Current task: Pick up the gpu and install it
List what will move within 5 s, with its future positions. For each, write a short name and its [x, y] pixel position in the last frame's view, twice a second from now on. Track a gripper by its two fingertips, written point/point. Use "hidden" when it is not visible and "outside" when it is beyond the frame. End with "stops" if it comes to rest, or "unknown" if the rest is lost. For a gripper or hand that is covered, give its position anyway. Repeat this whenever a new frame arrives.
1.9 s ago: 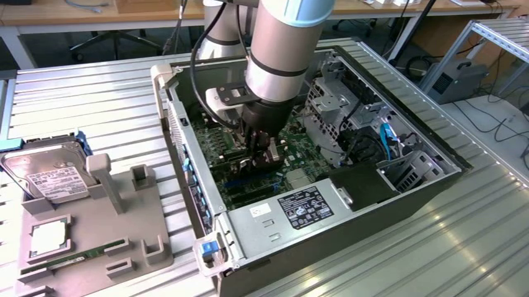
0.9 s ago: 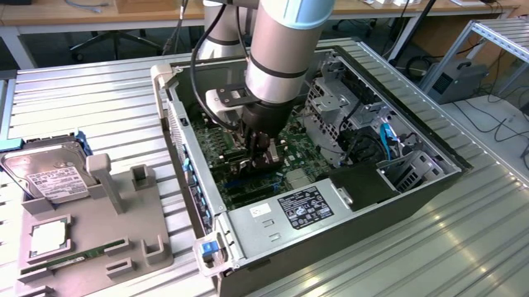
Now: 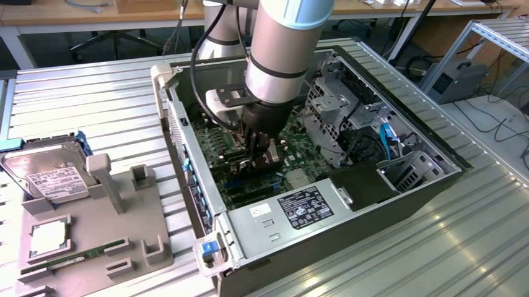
gripper: [250, 158]/[254, 165] [249, 154]/[255, 168] [247, 149]/[258, 172] [247, 149]/[258, 172] [247, 148]/[258, 173] [247, 147]/[259, 173] [247, 145]/[258, 171] [248, 153]/[255, 168] stops

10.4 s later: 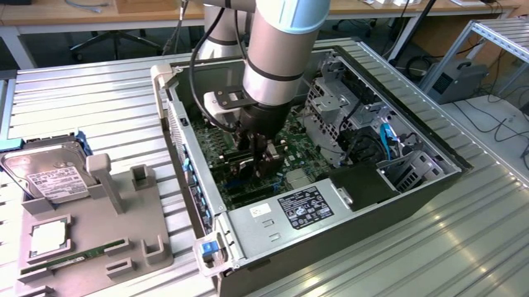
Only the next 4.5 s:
gripper: [245, 146]/[257, 174] [245, 143]/[258, 171] [246, 136]/[259, 164] [247, 130]/[261, 159] [247, 130]/[261, 159] [248, 127]/[261, 156] [248, 122]/[262, 152] stops

